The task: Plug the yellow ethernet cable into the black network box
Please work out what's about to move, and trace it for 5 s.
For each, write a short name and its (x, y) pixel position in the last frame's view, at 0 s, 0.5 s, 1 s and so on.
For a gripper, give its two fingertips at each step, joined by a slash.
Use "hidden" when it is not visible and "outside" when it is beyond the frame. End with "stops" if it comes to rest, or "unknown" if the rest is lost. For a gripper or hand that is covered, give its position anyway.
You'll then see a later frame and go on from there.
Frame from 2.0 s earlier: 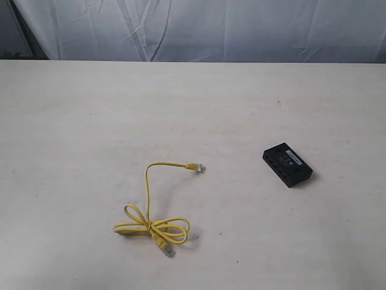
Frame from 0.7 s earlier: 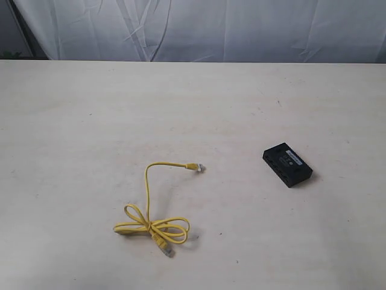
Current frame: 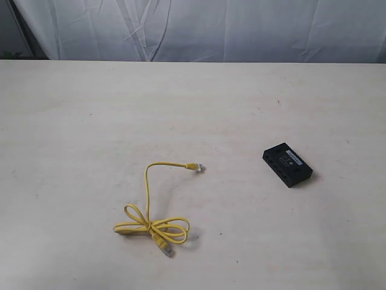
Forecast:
robot's right gripper: outside outside outside (370, 119)/(371, 119) (345, 132)/(345, 132) (313, 146)/(313, 146) (303, 144)/(303, 144) (301, 144)/(301, 144) (301, 144)/(301, 144) (301, 145)/(301, 145) (298, 156)/(298, 156)

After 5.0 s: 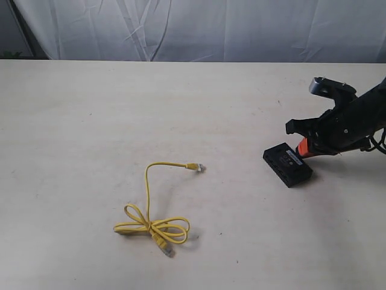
robot's left gripper: outside outside outside (40, 103)/(40, 103) (112, 101)/(112, 101) (156, 117)/(156, 117) (181, 138)/(181, 138) (186, 142)/(186, 143) (188, 132)/(190, 149) (178, 148)/(179, 166) (173, 150)/(174, 168)

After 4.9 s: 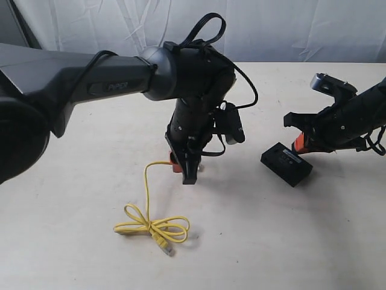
yellow ethernet cable: (155, 217) (155, 217) (156, 214) (156, 194) (140, 203) (157, 208) (167, 220) (170, 224) stops
black network box: (286, 164) (286, 164) (286, 164) (286, 164) (286, 164) (286, 164) (286, 164) (286, 164) (286, 164) (278, 167) (272, 169)
robot's left gripper: (171, 148)/(173, 166) (172, 154)/(174, 171) (172, 159)/(172, 163) (183, 124)/(185, 128) (147, 146)/(148, 151) (167, 146)/(169, 151) (183, 159)/(185, 163) (187, 160)/(189, 164) stops
robot's right gripper: (294, 152)/(294, 152) (294, 152)/(294, 152) (294, 152)/(294, 152) (294, 151)/(294, 151) (312, 133)/(312, 133) (316, 142)/(316, 142) (310, 153)/(310, 153) (301, 155)/(301, 155) (304, 150)/(304, 150) (294, 157)/(294, 157) (283, 159)/(283, 159)

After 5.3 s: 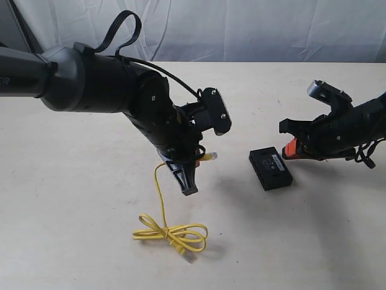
yellow ethernet cable: (173, 222) (174, 227) (176, 231) (179, 233) (182, 233) (183, 232) (184, 231) (186, 226) (188, 221) stops
black network box: (271, 169) (265, 171) (259, 173) (256, 174) stops
robot's left gripper: (189, 156)/(190, 161) (190, 174)/(191, 178) (200, 175)/(202, 179) (208, 173)/(211, 177) (211, 174)/(213, 178) (210, 174)/(212, 178) (210, 174)/(212, 178) (210, 171)/(212, 175) (211, 165)/(212, 169) (211, 166)/(213, 170) (210, 168)/(210, 172)
robot's right gripper: (282, 157)/(282, 157) (269, 161)/(269, 161) (265, 155)/(265, 155) (264, 158)/(265, 158) (252, 164)/(252, 164) (264, 150)/(264, 150) (264, 163)/(264, 163) (264, 163)/(264, 163) (264, 163)/(264, 163) (265, 163)/(265, 163) (268, 160)/(268, 160)

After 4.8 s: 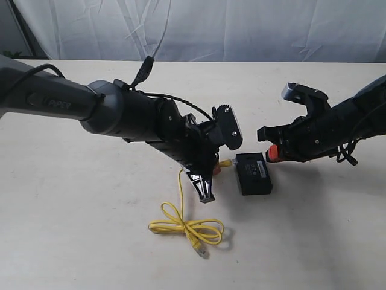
yellow ethernet cable: (189, 218) (189, 218) (189, 218) (190, 220) (191, 222) stops
black network box: (254, 174) (254, 174) (253, 174) (256, 174) (259, 173) stops
robot's left gripper: (211, 166)/(212, 171) (212, 167)/(213, 172) (214, 169)/(215, 173) (220, 170)/(220, 175) (221, 170)/(222, 175) (222, 171)/(223, 175) (222, 173)/(224, 177) (224, 172)/(225, 176) (224, 171)/(225, 175) (223, 171)/(225, 175) (218, 171)/(219, 175)
robot's right gripper: (267, 161)/(267, 161) (267, 164)/(267, 164) (266, 164)/(266, 164) (267, 163)/(267, 163) (274, 155)/(274, 155) (270, 167)/(270, 167) (266, 166)/(266, 166) (278, 157)/(278, 157) (273, 170)/(273, 170) (272, 173)/(272, 173) (286, 165)/(287, 165)

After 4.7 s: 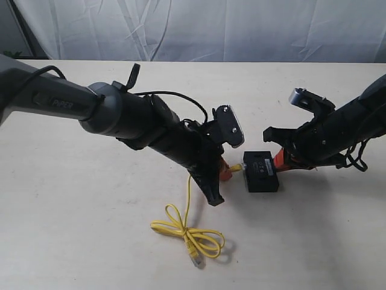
yellow ethernet cable: (194, 225) (193, 221) (193, 219) (193, 219) (193, 219) (193, 219) (193, 218) (193, 215) (191, 209) (189, 204) (190, 204)
robot's left gripper: (223, 171)/(225, 175) (221, 167)/(222, 171) (221, 164)/(222, 174) (200, 135)/(206, 154) (194, 112)/(198, 129) (218, 139)/(219, 156) (214, 147)/(212, 164) (212, 148)/(209, 165) (207, 155)/(206, 157) (208, 155)/(207, 157) (205, 139)/(205, 141)
robot's right gripper: (273, 172)/(273, 172) (287, 163)/(287, 163) (287, 163)/(288, 163) (288, 163)/(288, 163) (320, 156)/(320, 156) (321, 154)/(321, 154) stops

